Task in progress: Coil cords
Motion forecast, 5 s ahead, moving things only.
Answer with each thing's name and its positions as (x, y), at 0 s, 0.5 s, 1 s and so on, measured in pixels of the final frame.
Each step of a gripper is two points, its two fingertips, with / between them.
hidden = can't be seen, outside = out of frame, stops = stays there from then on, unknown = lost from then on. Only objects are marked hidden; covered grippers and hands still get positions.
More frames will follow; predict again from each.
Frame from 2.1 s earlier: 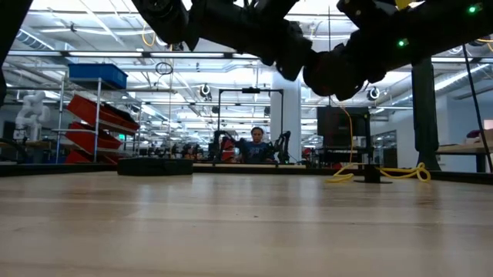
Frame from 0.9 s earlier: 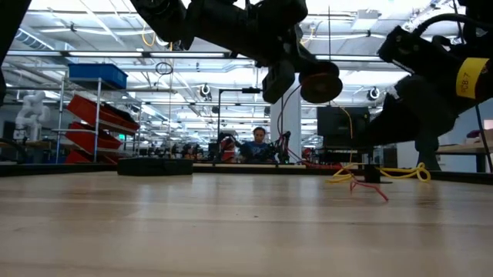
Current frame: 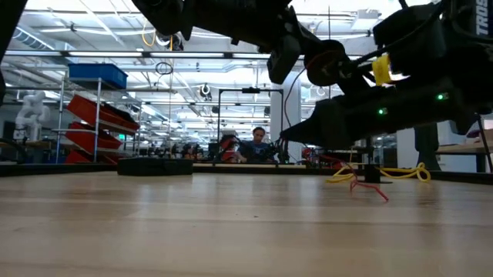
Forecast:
black spool: (325, 63) (324, 64) (324, 65) (323, 65) (323, 66) (325, 63) (327, 60) (325, 58) (284, 100) (279, 104) (285, 104)
red cord: (311, 147) (310, 146) (310, 146) (310, 147) (311, 147) (314, 148) (316, 149) (319, 150) (320, 155) (322, 154) (318, 143)
robot's left gripper: (324, 44)/(324, 44) (323, 44)/(323, 44) (323, 45)/(323, 45) (322, 46)/(322, 46) (322, 47)/(322, 47) (324, 45)/(324, 45) (326, 41)/(326, 41) (322, 38)/(322, 38) (285, 81)/(285, 81) (282, 86)/(282, 86) (275, 96)/(275, 96)
robot's right gripper: (284, 135)/(289, 134) (280, 120)/(283, 119) (284, 116)/(286, 116) (282, 122)/(283, 122) (282, 121)/(284, 122) (281, 125)/(283, 126) (281, 128)/(282, 128) (292, 133)/(292, 133) (297, 127)/(297, 127) (305, 131)/(305, 131) (303, 119)/(303, 119)

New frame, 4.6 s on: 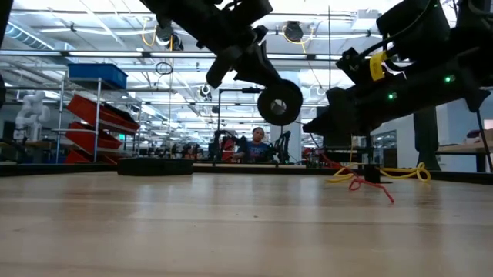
black spool: (280, 102) (287, 104) (293, 105) (297, 102) (300, 98) (303, 94) (306, 90) (309, 77) (295, 65) (267, 56) (269, 45)
red cord: (323, 153) (317, 140) (310, 127) (306, 135) (301, 143) (297, 151) (297, 150) (299, 146) (299, 130) (297, 103) (286, 77)
robot's left gripper: (283, 85)/(283, 85) (277, 98)/(277, 98) (294, 91)/(294, 91) (299, 77)/(299, 77) (299, 79)/(300, 79) (302, 78)/(302, 78) (304, 75)/(304, 75) (308, 64)/(308, 64) (300, 34)/(300, 34) (267, 31)/(267, 31) (270, 34)/(270, 34)
robot's right gripper: (306, 130)/(306, 130) (301, 114)/(301, 114) (289, 97)/(289, 98) (296, 92)/(296, 92) (297, 136)/(302, 134) (278, 148)/(283, 146) (275, 144)/(277, 144) (278, 145)/(278, 145) (284, 120)/(284, 120) (289, 73)/(289, 73) (277, 37)/(277, 37)

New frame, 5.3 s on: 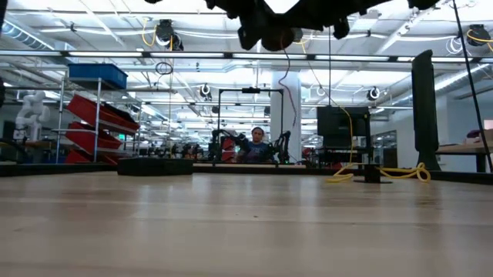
black spool: (278, 34) (287, 22) (288, 9) (285, 7) (282, 4) (280, 2) (274, 2) (271, 3) stops
red cord: (284, 65) (283, 69) (291, 68) (293, 57) (295, 46) (297, 35) (255, 57) (238, 63) (229, 65) stops
robot's left gripper: (275, 18)/(275, 18) (282, 6)/(282, 6) outside outside outside outside outside outside outside stops
robot's right gripper: (279, 23)/(279, 23) (280, 24)/(280, 24) (277, 36)/(278, 36) (278, 40)/(279, 40) (275, 36)/(276, 36) (275, 46)/(275, 46) (270, 53)/(270, 53) (244, 75)/(248, 75) (232, 70)/(235, 70) (231, 63)/(234, 65) (228, 57)/(230, 61)

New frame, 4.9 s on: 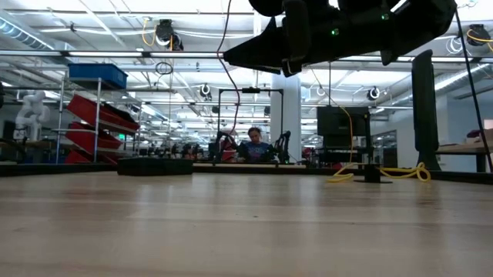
black spool: (268, 4) (270, 2) hidden hidden (252, 16) (221, 63) (229, 83) (264, 89) (289, 65) (298, 46) (305, 30)
red cord: (227, 65) (230, 64) (235, 58) (236, 59) (237, 65) (235, 82) (243, 92) (268, 94) (291, 72) (300, 54) (308, 38)
robot's left gripper: outside outside outside outside (253, 1)/(253, 1) (224, 52)/(224, 52) (225, 75)/(225, 75) (267, 76)/(267, 76) (286, 52)/(286, 52) (298, 37)/(298, 37) (298, 30)/(298, 30)
robot's right gripper: (228, 56)/(231, 60) (225, 56)/(227, 61) (225, 52)/(227, 58) (226, 55)/(226, 55) (238, 91)/(238, 91) (243, 96)/(243, 96) (245, 86)/(245, 86) (250, 76)/(250, 76) (275, 56)/(275, 56) (279, 52)/(279, 52) (287, 44)/(287, 44)

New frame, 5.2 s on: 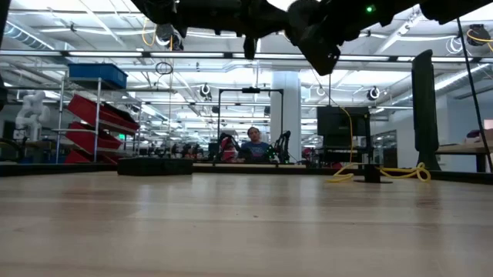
black spool: (305, 20) (283, 28) (277, 88) (273, 130) (269, 165) (267, 167) stops
red cord: (307, 26) (287, 32) (278, 88) (274, 131) (270, 167) (270, 169) stops
robot's left gripper: (296, 20)/(296, 20) (279, 29)/(279, 29) (275, 75)/(275, 75) (278, 144)/(278, 144) (265, 164)/(265, 164) (265, 168)/(264, 181) (264, 178)/(260, 196) (251, 151)/(245, 166) (233, 89)/(229, 97) (187, 49)/(186, 48) (156, 42)/(153, 34)
robot's right gripper: (294, 43)/(294, 42) (305, 42)/(306, 41) (304, 49)/(304, 49) (309, 74)/(309, 74) (318, 87)/(318, 87) (325, 95)/(325, 95) (328, 99)/(328, 99) (337, 90)/(337, 90) (348, 45)/(348, 45) outside outside

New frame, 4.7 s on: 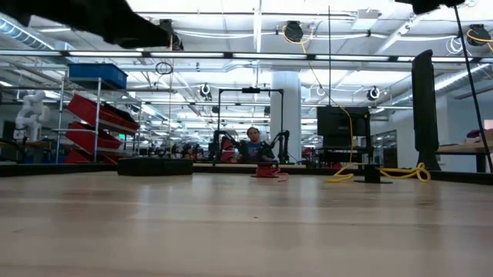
robot's left gripper: (172, 45)/(170, 40) (149, 46)/(147, 38) (143, 60)/(140, 52) (143, 64)/(139, 57) (143, 63)/(138, 56) (143, 71)/(139, 65) stops
robot's right gripper: outside outside outside (417, 10)/(417, 10) (399, 38)/(399, 38) (385, 68)/(385, 68) (380, 74)/(380, 74) stops

